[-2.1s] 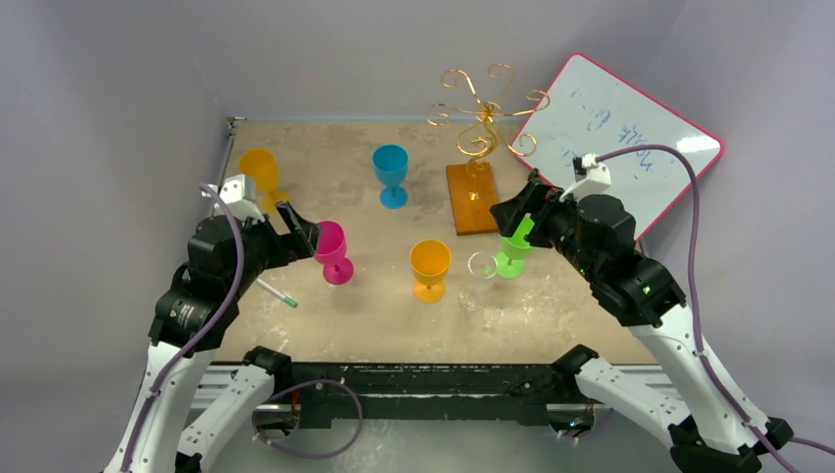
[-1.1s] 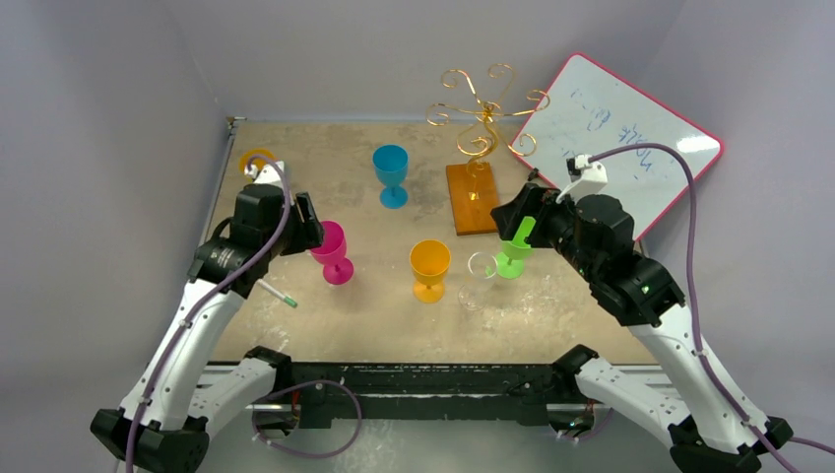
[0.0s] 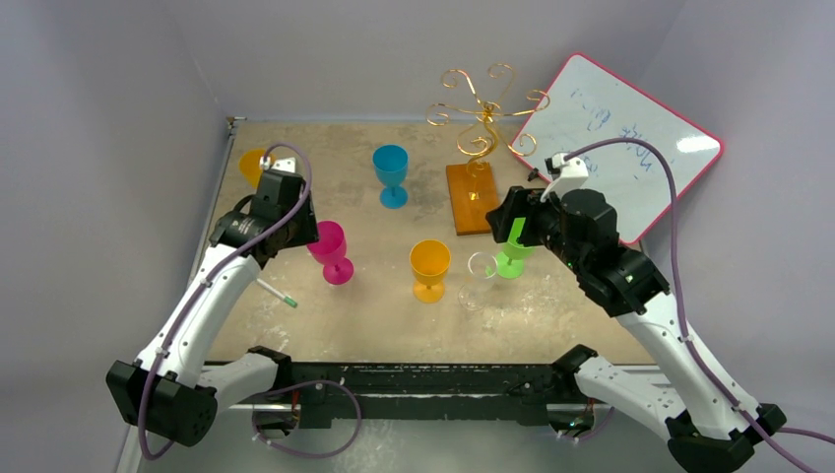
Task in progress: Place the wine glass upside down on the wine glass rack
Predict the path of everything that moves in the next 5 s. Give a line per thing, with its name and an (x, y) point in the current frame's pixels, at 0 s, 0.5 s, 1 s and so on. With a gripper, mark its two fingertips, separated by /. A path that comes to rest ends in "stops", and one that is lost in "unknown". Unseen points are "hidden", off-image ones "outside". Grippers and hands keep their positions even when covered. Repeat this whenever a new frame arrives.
pink wine glass: (333, 250) (334, 251) (338, 245) (349, 235) (366, 217) (378, 227) (379, 225) (385, 212) (402, 154) (458, 53) (496, 16)
robot's left gripper: (295, 235)/(313, 232) (309, 245)/(312, 245) (310, 233)/(311, 233) (321, 229)/(323, 229) (334, 209)/(336, 209) (348, 220)/(349, 220) (347, 217)/(350, 216) (310, 204)/(340, 198) (288, 214)/(323, 210) (305, 239)/(341, 237) (292, 236)/(330, 232)
robot's right gripper: (490, 213)/(527, 210) (493, 214)/(530, 211) (483, 212)/(513, 202) (461, 210)/(483, 185) (435, 247)/(440, 214) (427, 259)/(425, 239) (425, 252)/(425, 252) (426, 254)/(426, 254) (418, 215)/(418, 214) (434, 105)/(435, 104) (476, 48)/(477, 47)

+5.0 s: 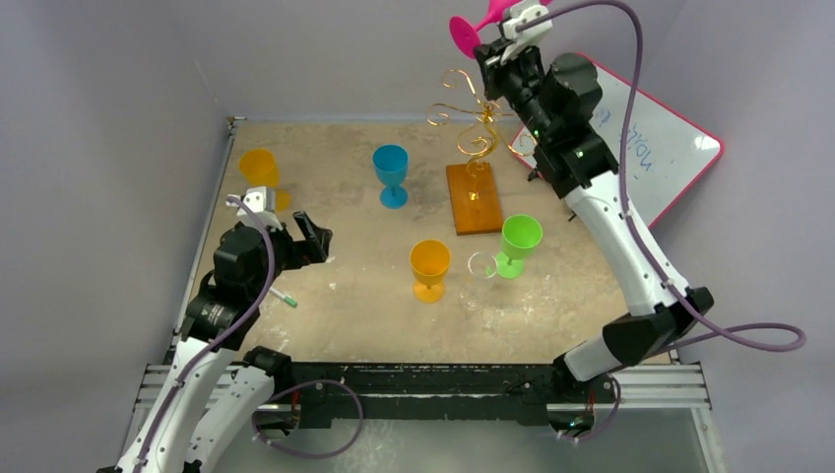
pink wine glass: (498, 13) (517, 15) (518, 25) (502, 39) (493, 53) (488, 64) (489, 77) (498, 79) (507, 82) stops
robot's right gripper: (478, 45)/(479, 45) (507, 25)/(507, 25) (508, 32)/(508, 32) (497, 41)/(498, 41) (489, 53)/(489, 53) (484, 66)/(484, 66) (486, 75)/(486, 75) (489, 80)/(489, 80) (500, 80)/(500, 80) (509, 74)/(509, 74) (506, 71)/(506, 71)

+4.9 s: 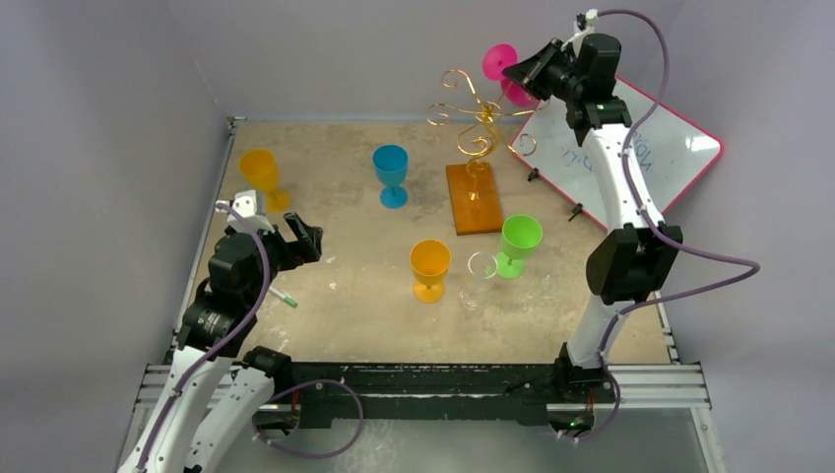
pink wine glass: (510, 76) (505, 76) (492, 104) stops
orange wine glass: (429, 268) (429, 268) (429, 268) (429, 268) (429, 268) (429, 268) (429, 268) (430, 268) (431, 266) (408, 263) (385, 247)
robot's left gripper: (282, 235)/(320, 229) (281, 235)/(319, 229) (281, 235)/(319, 229) (281, 235)/(319, 229) (295, 236)/(330, 230) (337, 242)/(362, 240) (387, 253)/(408, 256) (399, 249)/(417, 251) (411, 246)/(412, 246) (385, 247)/(386, 247) (361, 231)/(363, 231)
robot's right gripper: (506, 71)/(507, 71) (502, 71)/(502, 71) (499, 70)/(505, 75) (498, 67)/(511, 78) (510, 81)/(536, 92) (522, 127)/(557, 131) (528, 142)/(564, 143) (523, 164)/(555, 163) (500, 176)/(531, 172) (484, 185)/(513, 177) (445, 223)/(467, 198)

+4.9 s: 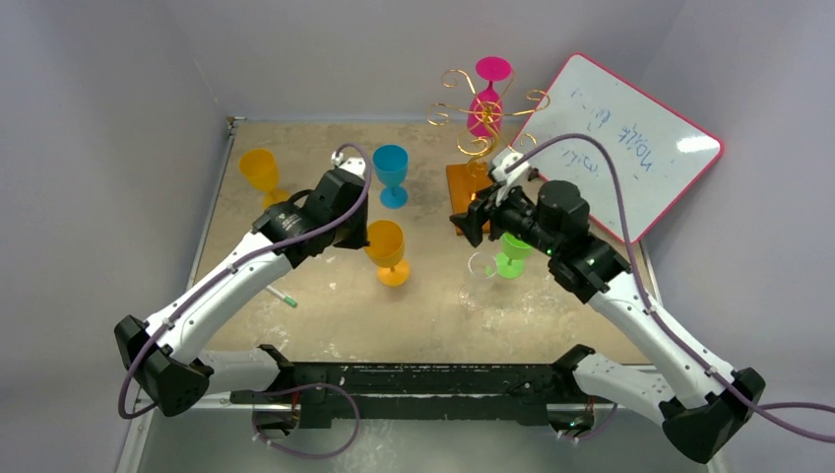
orange wine glass: (388, 251) (374, 226) (374, 223) (380, 228) (380, 225) (376, 220) (374, 214) (380, 182) (416, 114) (481, 57) (542, 36)
robot's left gripper: (364, 235)/(365, 235) (346, 210)/(347, 210) (348, 209)/(350, 209) (352, 212)/(354, 212) (352, 209)/(354, 209) (345, 203)/(350, 204) (320, 195)/(357, 198) (287, 201)/(322, 204) (301, 213)/(342, 219) (309, 227)/(353, 228) (311, 238)/(355, 241)
robot's right gripper: (451, 216)/(474, 193) (429, 252)/(433, 224) (418, 265)/(416, 242) (415, 262)/(410, 243) (413, 258)/(409, 245) (410, 255)/(410, 254) (409, 253)/(409, 253) (407, 237)/(407, 237) (414, 173)/(414, 172) (460, 111)/(461, 110) (512, 68)/(512, 67)

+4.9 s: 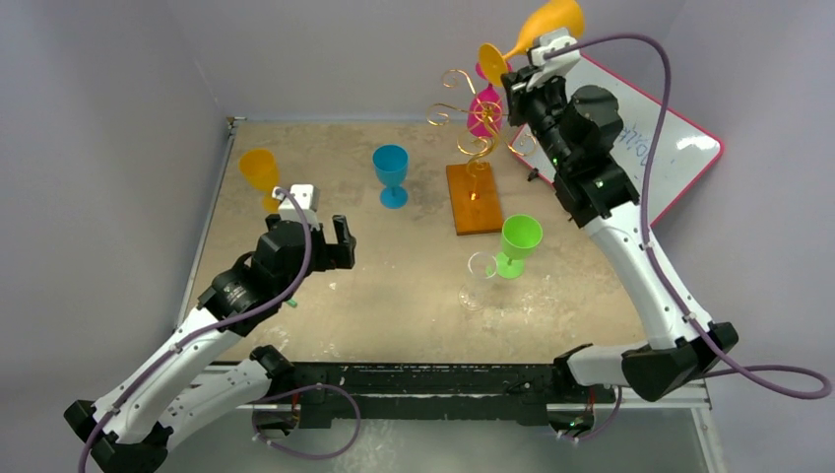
orange wine glass: (539, 34) (563, 50) (562, 63) (547, 76) (535, 87) (529, 93) (527, 102) (528, 106) (539, 112) stops
robot's right gripper: (506, 73)/(506, 73) (545, 62)/(545, 62) (556, 62)/(556, 62) (544, 77)/(544, 77) (536, 84)/(536, 84) (530, 88)/(530, 89) (528, 97)/(528, 97) (532, 101)/(532, 102) (542, 107)/(542, 107) (550, 99)/(550, 100) (545, 95)/(545, 96)

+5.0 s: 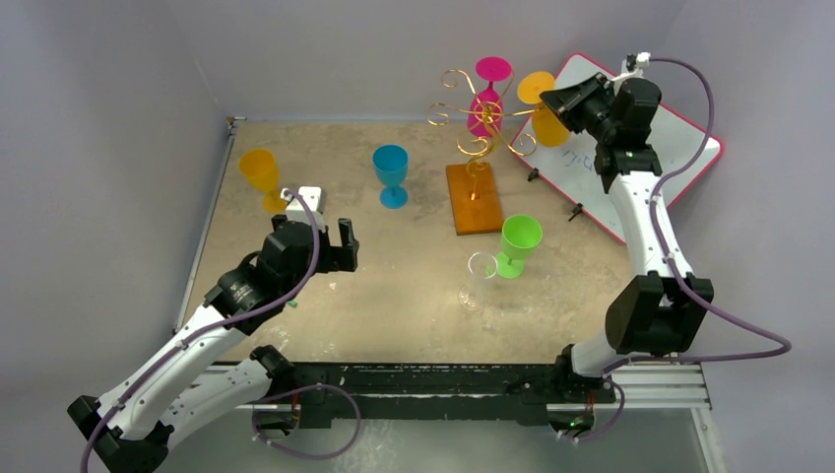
orange wine glass: (544, 108) (531, 122) (524, 127) stops
green wine glass: (518, 244) (518, 244) (518, 244) (518, 244) (518, 244) (518, 244) (518, 244) (518, 244) (520, 234) (528, 219) (538, 203)
robot's right gripper: (544, 94)/(545, 95) (541, 88)/(546, 94) (541, 87)/(554, 100) (571, 115)/(588, 131) (573, 191)/(586, 205) (557, 216)/(565, 226) (540, 225)/(549, 234) (539, 229)/(545, 235) (545, 232)/(546, 233) (560, 221)/(561, 221) (579, 202)/(579, 203)

